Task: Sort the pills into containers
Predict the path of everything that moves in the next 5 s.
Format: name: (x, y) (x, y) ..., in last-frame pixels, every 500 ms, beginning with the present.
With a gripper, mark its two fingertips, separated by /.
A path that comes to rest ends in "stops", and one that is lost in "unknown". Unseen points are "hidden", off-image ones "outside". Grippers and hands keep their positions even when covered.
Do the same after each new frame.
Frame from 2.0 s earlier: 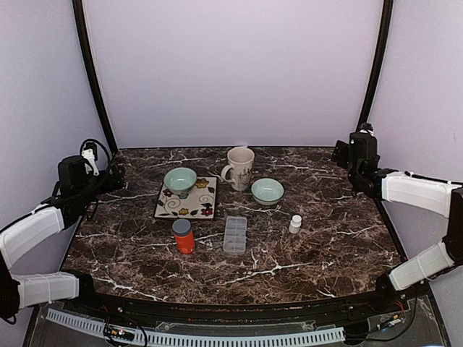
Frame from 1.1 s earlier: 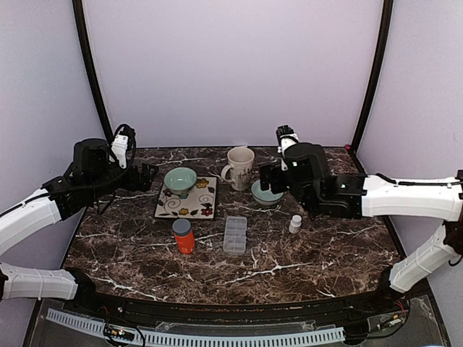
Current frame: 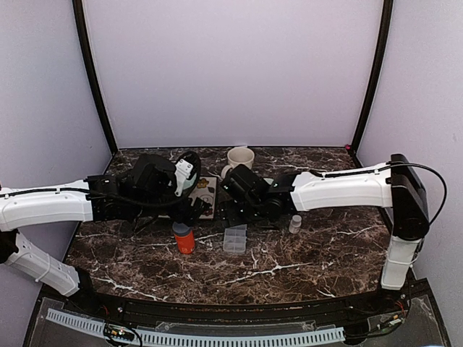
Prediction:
clear plastic pill organizer: (235, 234) (235, 234) (236, 234) (236, 234) (232, 215) (225, 186) (225, 185) (226, 186) (225, 185) (222, 183) (217, 178)
robot's left gripper: (182, 190)/(207, 206) (185, 191)/(211, 209) (186, 189)/(212, 207) (186, 190)/(213, 207) (176, 187)/(204, 202) (184, 187)/(213, 201) (195, 182)/(224, 194) (203, 187)/(229, 192) (209, 190)/(227, 191) (213, 193)/(223, 193) (211, 191)/(218, 190)
robot's right gripper: (221, 216)/(246, 211) (224, 224)/(250, 220) (224, 229)/(251, 225) (227, 228)/(247, 226) (220, 211)/(240, 209) (212, 174)/(232, 176) (209, 172)/(229, 174) (210, 174)/(229, 175) (208, 173)/(227, 175) (206, 172)/(225, 174) (205, 168)/(224, 169)

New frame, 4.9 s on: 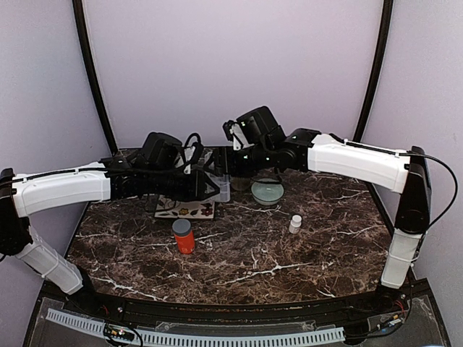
clear plastic pill organizer: (218, 180) (213, 173) (209, 171) (210, 165) (215, 163) (219, 163) (222, 164) (224, 165) (223, 164) (220, 162) (220, 161)
robot's left gripper: (211, 191)/(218, 190) (208, 188)/(214, 186) (205, 186)/(211, 185) (204, 181)/(209, 179) (209, 180)/(211, 178) (216, 180)/(217, 178) (217, 180)/(217, 177) (219, 184)/(219, 181) (218, 179)/(218, 176) stops
robot's right gripper: (205, 168)/(224, 170) (207, 169)/(235, 168) (233, 142)/(260, 140) (241, 129)/(259, 130) (241, 147)/(255, 150) (242, 153)/(249, 161) (239, 160)/(243, 168) (233, 165)/(236, 171) stops

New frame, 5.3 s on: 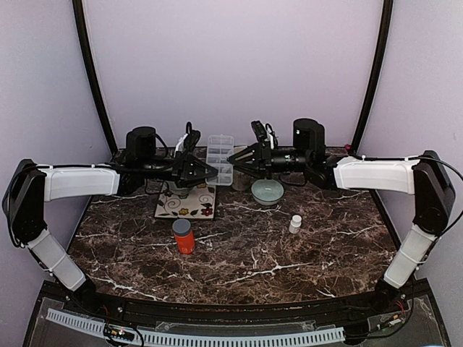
clear plastic pill organizer: (220, 160) (220, 162) (221, 164) (222, 165) (220, 167) (220, 169) (221, 168) (222, 168) stops
robot's right gripper: (230, 161)/(232, 166) (231, 164)/(232, 166) (232, 165)/(234, 167) (234, 167)/(236, 169) (237, 165)/(240, 168) (237, 165)/(241, 168) (243, 168)/(250, 171) (241, 167)/(246, 173) (240, 165)/(244, 171) (237, 167)/(241, 173) (237, 166)/(239, 170)

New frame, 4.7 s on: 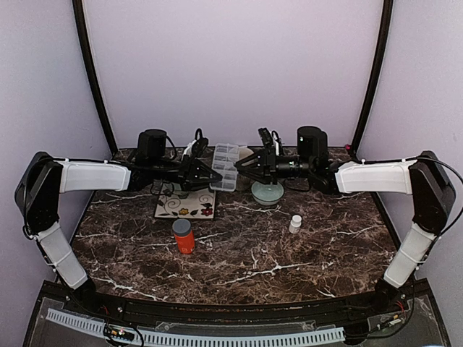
robot's right gripper: (237, 165)/(240, 171) (238, 166)/(239, 169) (238, 168)/(240, 170) (237, 166)/(238, 168) (236, 170)/(239, 173) (235, 170)/(240, 177) (231, 169)/(236, 176) (229, 166)/(232, 171) (231, 170)/(234, 173) (234, 170)/(236, 173) (234, 175)/(236, 178)

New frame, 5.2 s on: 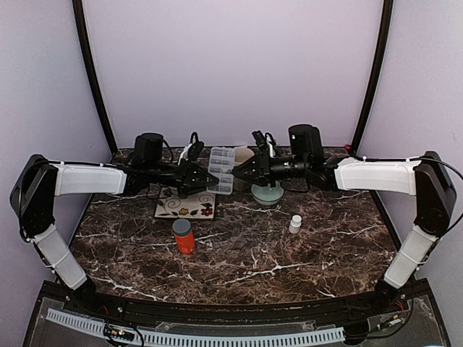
clear plastic pill organizer: (221, 171) (221, 171) (220, 172) (224, 181) (237, 195) (239, 205) (244, 214) (247, 218) (244, 220) stops
robot's left gripper: (216, 185)/(217, 182) (216, 186)/(217, 183) (215, 187)/(216, 183) (213, 194)/(216, 187) (209, 202)/(215, 194) (206, 206)/(214, 200) (218, 211)/(227, 207) (221, 223)/(234, 224) (222, 227)/(239, 232) (222, 225)/(239, 231) (222, 213)/(240, 218)
robot's right gripper: (233, 173)/(235, 175) (232, 172)/(234, 173) (234, 174)/(234, 174) (237, 181)/(237, 182) (242, 190)/(242, 190) (243, 197)/(243, 197) (249, 209)/(249, 209) (248, 213)/(248, 213) (243, 211)/(247, 211) (238, 212)/(247, 212) (242, 199)/(255, 200)

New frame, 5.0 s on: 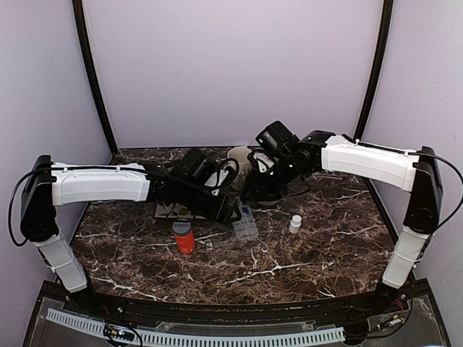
robot's left gripper: (222, 213)/(240, 218) (231, 215)/(251, 221) (229, 213)/(250, 219) (230, 215)/(251, 221) (231, 213)/(252, 219) (231, 215)/(252, 221) (226, 215)/(246, 221) (222, 214)/(242, 221) (212, 218)/(232, 225) (210, 223)/(227, 229) (209, 224)/(225, 230)
robot's right gripper: (242, 199)/(255, 200) (263, 220)/(264, 220) (258, 222)/(258, 222) (255, 225)/(255, 225) stops

